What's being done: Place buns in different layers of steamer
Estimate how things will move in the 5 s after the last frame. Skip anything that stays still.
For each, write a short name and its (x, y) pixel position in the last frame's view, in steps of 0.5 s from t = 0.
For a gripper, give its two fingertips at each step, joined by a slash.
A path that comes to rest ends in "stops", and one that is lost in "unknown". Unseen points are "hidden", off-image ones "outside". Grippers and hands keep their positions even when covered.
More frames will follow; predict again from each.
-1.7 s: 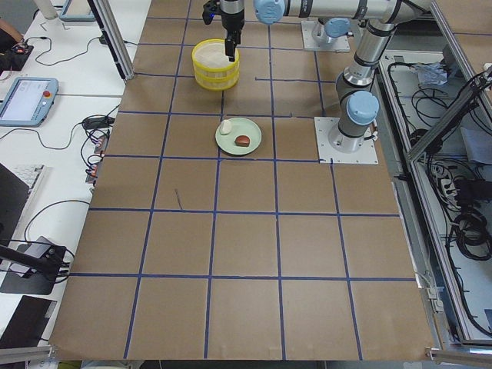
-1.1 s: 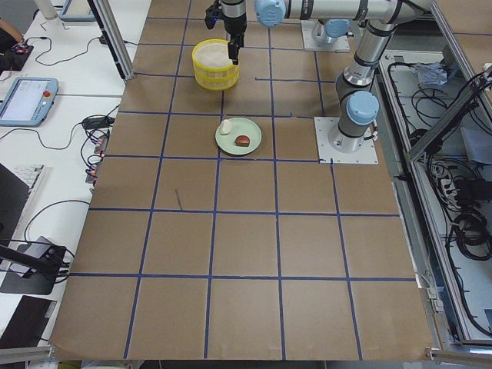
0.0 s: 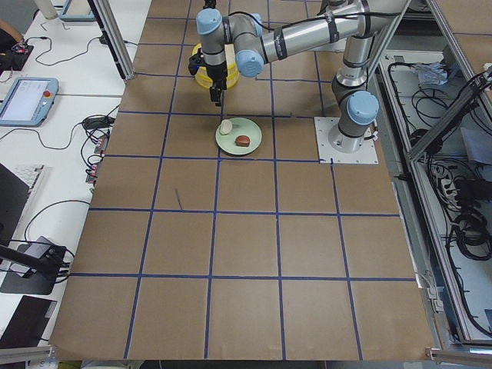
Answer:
white bun: (225, 127) (225, 127) (225, 127) (225, 127) (224, 128) (219, 107) (213, 85) (209, 67) (210, 71) (211, 73) hidden
yellow steamer layer with white liner: (215, 59) (215, 59) (215, 59) (215, 53) (214, 45) (214, 32) (214, 19) (214, 8) (214, 9) (211, 14) (204, 25)
right gripper: (218, 106)/(214, 100) (219, 117)/(216, 111) (221, 128)/(218, 121) (221, 131)/(218, 125) (221, 131)/(218, 125) (217, 109)/(214, 103) (213, 88)/(210, 81) (209, 70)/(207, 63) (210, 72)/(208, 66) (210, 77)/(208, 71) (210, 86)/(209, 80)

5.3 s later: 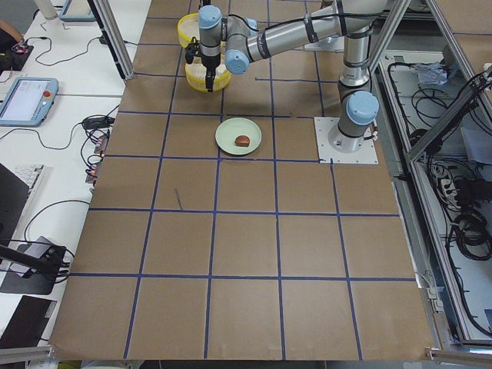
brown bun: (242, 141) (242, 141) (242, 141) (242, 141) (242, 141) (232, 121) (217, 95) (213, 77) (210, 60) (207, 58) (205, 63)
yellow steamer layer with white liner: (200, 32) (199, 47) (201, 54) (204, 57) (207, 59) (210, 61) stops
right gripper: (210, 91)/(209, 85) (227, 123)/(225, 116) (235, 137)/(233, 131) (238, 140)/(236, 134) (241, 142)/(238, 136) (231, 123)/(229, 117) (216, 95)/(216, 89) (213, 79)/(213, 73) (211, 62)/(211, 56) (207, 61)/(208, 54) (203, 65)/(205, 58)
left gripper: (207, 18)/(206, 14) (208, 33)/(207, 28) (210, 41)/(208, 36) (213, 43)/(211, 38) (215, 46)/(213, 41) (215, 44)/(213, 39) (214, 40)/(212, 35) outside outside outside outside

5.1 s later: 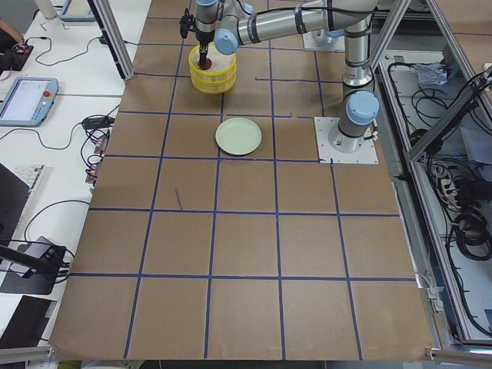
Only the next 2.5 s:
right gripper: (202, 66)/(204, 59) (216, 70)/(216, 64) (230, 75)/(228, 68) (234, 76)/(231, 69) stops

